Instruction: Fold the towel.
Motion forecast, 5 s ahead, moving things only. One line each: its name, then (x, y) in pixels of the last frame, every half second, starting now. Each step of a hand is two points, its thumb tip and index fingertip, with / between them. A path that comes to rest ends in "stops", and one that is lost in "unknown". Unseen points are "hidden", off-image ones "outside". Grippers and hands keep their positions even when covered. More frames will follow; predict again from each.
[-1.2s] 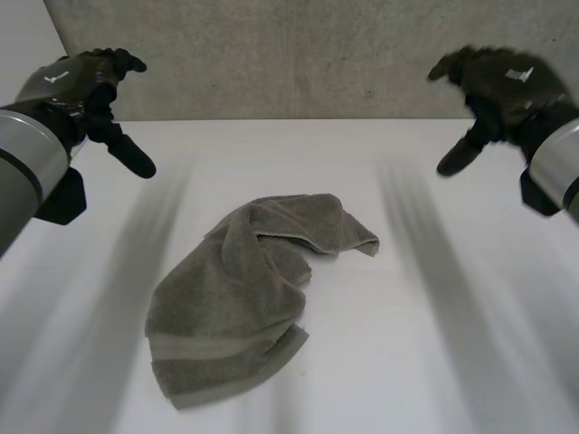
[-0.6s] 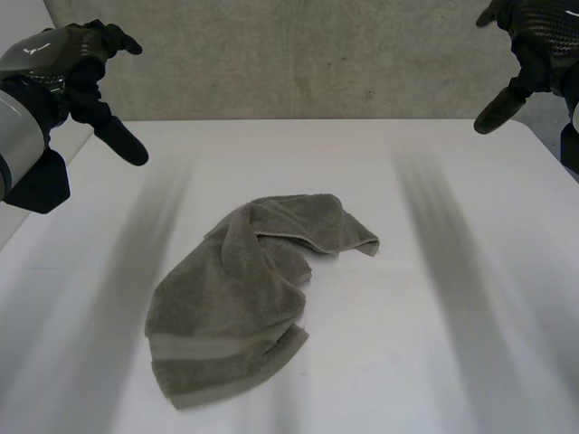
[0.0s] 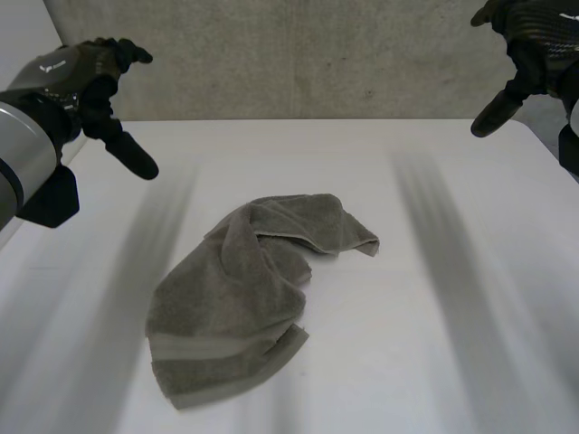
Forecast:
gray towel: (241, 291) (270, 238) (299, 185) (318, 180) (320, 245) (325, 276) (333, 253) (296, 109) (285, 192) (285, 220) (286, 219)
left hand: (153, 174)/(151, 60) (165, 164)/(168, 81) (177, 155)/(186, 103) (190, 169)/(201, 123) (206, 217)/(213, 142) (217, 224)/(221, 151) (219, 171)/(222, 146) (178, 69)/(179, 53) (192, 226)/(195, 212) (194, 266)/(197, 251) (188, 263)/(191, 248)
right hand: (475, 132)/(472, 24) (475, 89)/(470, 16) (475, 46)/(468, 8) (457, 58)/(448, 42) (412, 153)/(402, 140) (389, 196)/(380, 183) (402, 161)/(394, 144) (421, 56)/(412, 38) (388, 215)/(381, 204) (373, 248)/(360, 238) (368, 236)/(348, 225)

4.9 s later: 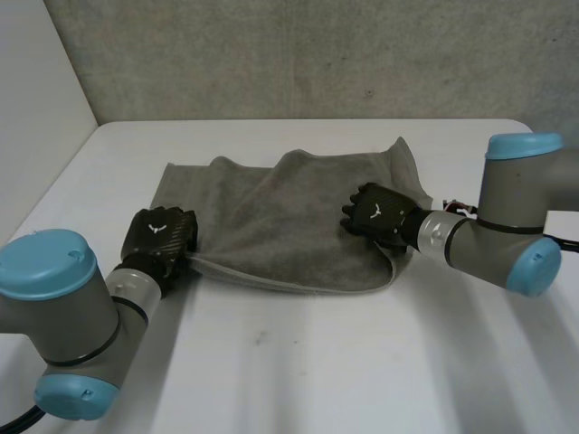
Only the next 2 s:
gray towel: (286, 220) (286, 216) (296, 214) (308, 213) (319, 212)
left hand: (188, 263)/(192, 248) (185, 264)/(189, 249) (179, 265)/(183, 247) (173, 266)/(175, 245) (167, 267)/(168, 242)
right hand: (366, 237)/(346, 225) (377, 234)/(363, 223) (422, 228)/(410, 216) (473, 222)/(463, 209) (524, 216)/(515, 201)

